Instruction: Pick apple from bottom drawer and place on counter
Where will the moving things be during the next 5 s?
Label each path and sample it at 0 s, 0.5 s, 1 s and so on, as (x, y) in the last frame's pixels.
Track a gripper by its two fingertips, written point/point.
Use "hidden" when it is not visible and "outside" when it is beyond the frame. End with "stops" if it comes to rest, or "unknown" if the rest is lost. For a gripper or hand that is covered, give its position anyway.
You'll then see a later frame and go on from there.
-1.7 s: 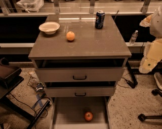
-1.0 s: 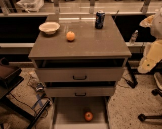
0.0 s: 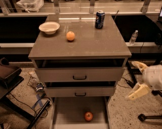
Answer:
robot gripper: (127, 98)/(132, 63) (128, 98)/(136, 63) (122, 102)/(131, 69) (110, 112)/(120, 82) (103, 118)/(112, 92) (99, 121)/(108, 96) (97, 124)/(105, 100) (94, 125)/(101, 103) (91, 126)/(97, 104) (89, 127)/(95, 106) (87, 128)/(93, 107)

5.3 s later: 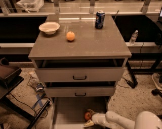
red apple: (89, 116) (85, 117) (85, 117) (91, 114) (97, 112) (103, 107) (107, 103) (108, 99) (111, 91) (115, 80) (119, 69)
robot gripper: (84, 125)/(88, 110) (82, 122)/(85, 112) (82, 121)/(84, 111) (87, 119)/(89, 109) (93, 117)/(95, 106) (98, 112)/(99, 101) (103, 109)/(104, 96) (103, 105)/(104, 92) (106, 96)/(107, 84) (110, 86)/(111, 74) (113, 75)/(115, 62)

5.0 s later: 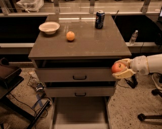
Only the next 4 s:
red apple: (119, 69) (117, 57) (115, 46) (113, 43) (110, 35) (105, 34) (104, 37) stops
robot gripper: (113, 75)/(115, 62) (110, 62)/(113, 50) (107, 50)/(112, 40) (105, 47)/(111, 37) (102, 37)/(108, 29) (98, 36)/(104, 29) (97, 39)/(103, 32) stops

